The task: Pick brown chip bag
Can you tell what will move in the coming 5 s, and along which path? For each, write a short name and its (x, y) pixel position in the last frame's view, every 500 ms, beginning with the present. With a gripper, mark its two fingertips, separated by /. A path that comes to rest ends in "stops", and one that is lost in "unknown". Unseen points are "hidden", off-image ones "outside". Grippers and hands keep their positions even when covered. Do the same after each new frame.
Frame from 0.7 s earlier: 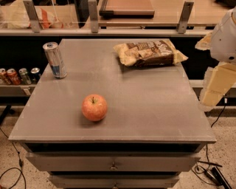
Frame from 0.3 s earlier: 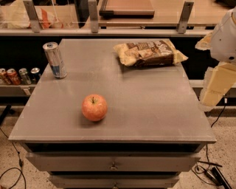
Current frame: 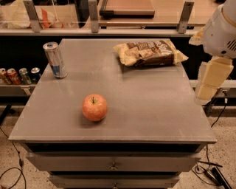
robot gripper with yellow fingers: (201, 103)/(191, 42) (181, 89)/(168, 37) (165, 83)/(152, 35) (156, 79)/(144, 35) (153, 75)/(144, 32) (151, 70)/(147, 32) (150, 68)/(148, 34) (148, 68)/(148, 38) (147, 69)/(148, 42) (148, 63)/(149, 51) (150, 58)/(150, 51)

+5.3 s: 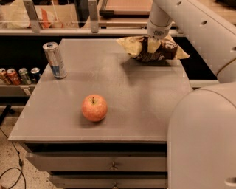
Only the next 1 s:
brown chip bag: (153, 48) (155, 41) (157, 32)
robot gripper with yellow fingers: (151, 53)/(152, 48) (155, 45)/(155, 40) (157, 36)/(158, 31)

